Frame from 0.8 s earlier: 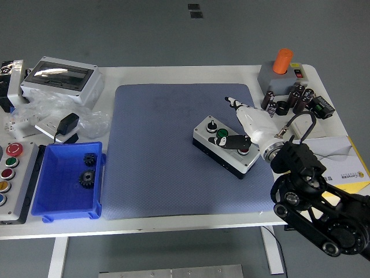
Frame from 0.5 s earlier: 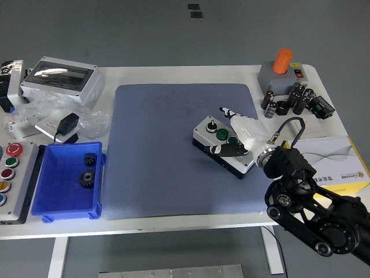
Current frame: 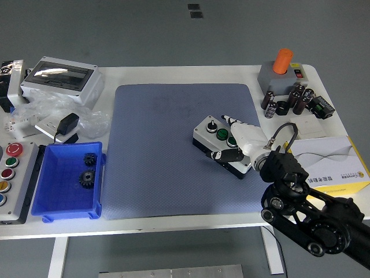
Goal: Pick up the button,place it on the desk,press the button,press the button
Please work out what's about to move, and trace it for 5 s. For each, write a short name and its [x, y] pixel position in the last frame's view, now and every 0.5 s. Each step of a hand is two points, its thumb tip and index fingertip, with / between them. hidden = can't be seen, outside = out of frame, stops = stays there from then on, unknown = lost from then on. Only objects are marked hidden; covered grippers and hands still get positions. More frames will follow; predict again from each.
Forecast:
grey push-button control box: [226, 147] [226, 147] [226, 147] [223, 148] [194, 156] [186, 162] [188, 163] [188, 161] stops
white and black robot hand: [207, 154]/[222, 117] [209, 154]/[223, 117] [211, 154]/[224, 120] [207, 156]/[220, 124] [188, 170]/[185, 133] [182, 178]/[172, 141] [183, 178]/[173, 143] [183, 176]/[173, 142] [184, 174]/[172, 140] [184, 169]/[169, 135] [211, 147]/[197, 108]

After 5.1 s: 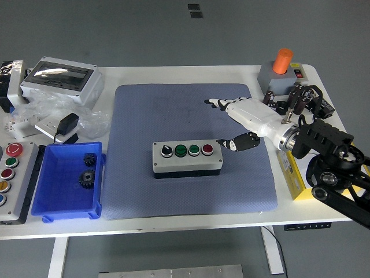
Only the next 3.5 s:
white and black robot hand: [218, 141]/[205, 101] [218, 149]/[206, 130] [218, 156]/[207, 149] [208, 140]/[193, 130] [216, 104]/[211, 87] [261, 93]/[264, 81] [273, 92]/[277, 80] [280, 91]/[282, 79]

